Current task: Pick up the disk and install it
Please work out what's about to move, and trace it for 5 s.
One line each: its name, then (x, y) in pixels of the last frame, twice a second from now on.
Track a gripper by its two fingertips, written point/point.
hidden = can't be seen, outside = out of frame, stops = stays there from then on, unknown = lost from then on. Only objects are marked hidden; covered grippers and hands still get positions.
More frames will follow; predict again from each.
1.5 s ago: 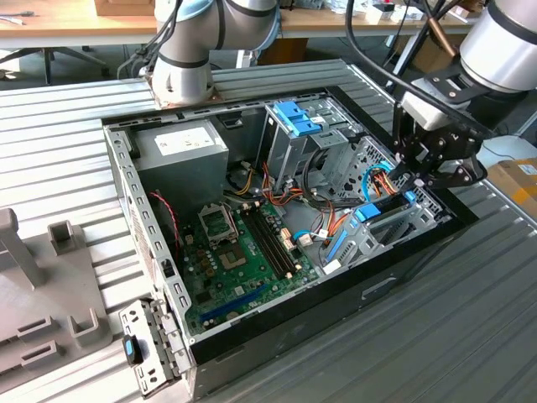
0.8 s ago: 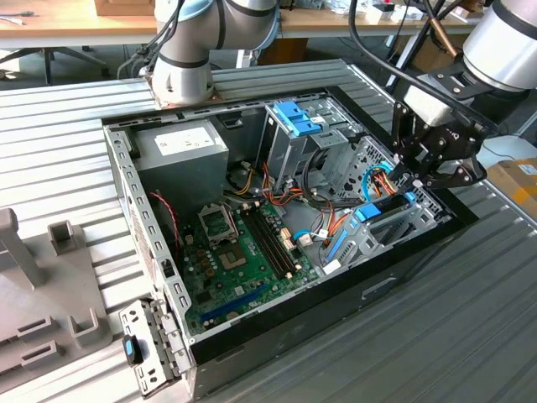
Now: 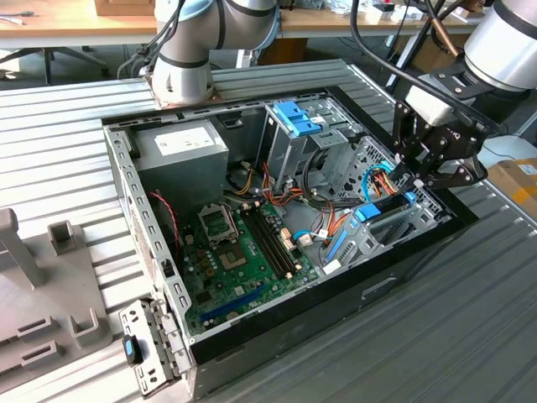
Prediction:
gripper: (398, 178)/(408, 189) (398, 178)/(408, 189) (399, 177)/(408, 189) (403, 171)/(413, 182) (404, 169)/(414, 181) (404, 169)/(414, 180) (403, 168)/(413, 180) (399, 164)/(408, 176) stops

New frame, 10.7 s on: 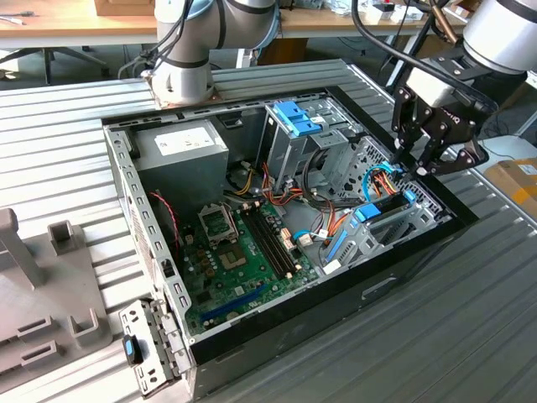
gripper: (398, 163)/(411, 178) (397, 165)/(409, 180) (395, 167)/(408, 181) (394, 166)/(407, 181) (394, 166)/(407, 180) (394, 166)/(407, 180) (396, 168)/(404, 178) (398, 171)/(401, 175) stops

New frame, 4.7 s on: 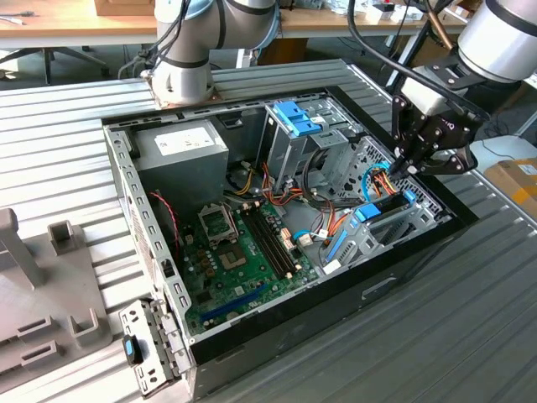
gripper: (399, 173)/(401, 176) (398, 174)/(400, 178) (397, 175)/(400, 178) (398, 174)/(401, 178) (401, 178)/(403, 181) (399, 181)/(402, 184) (399, 180)/(401, 183) (399, 181)/(402, 184) (397, 184)/(399, 187) (393, 189)/(395, 193) (393, 190)/(395, 193)

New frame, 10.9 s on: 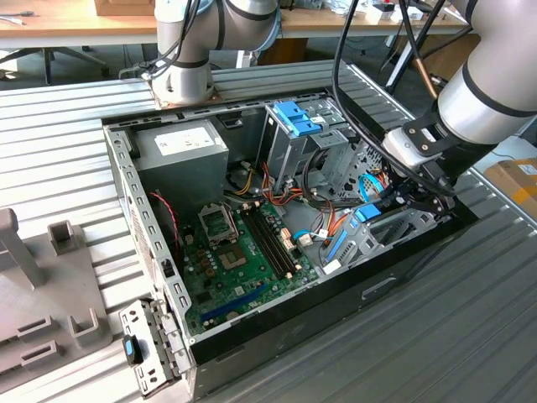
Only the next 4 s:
gripper: (389, 197)/(391, 200) (389, 197)/(391, 201) (387, 195)/(393, 203) (389, 192)/(395, 200) (394, 185)/(400, 193) (396, 182)/(402, 191) (397, 181)/(403, 189) (397, 181)/(403, 189) (400, 186)/(407, 194)

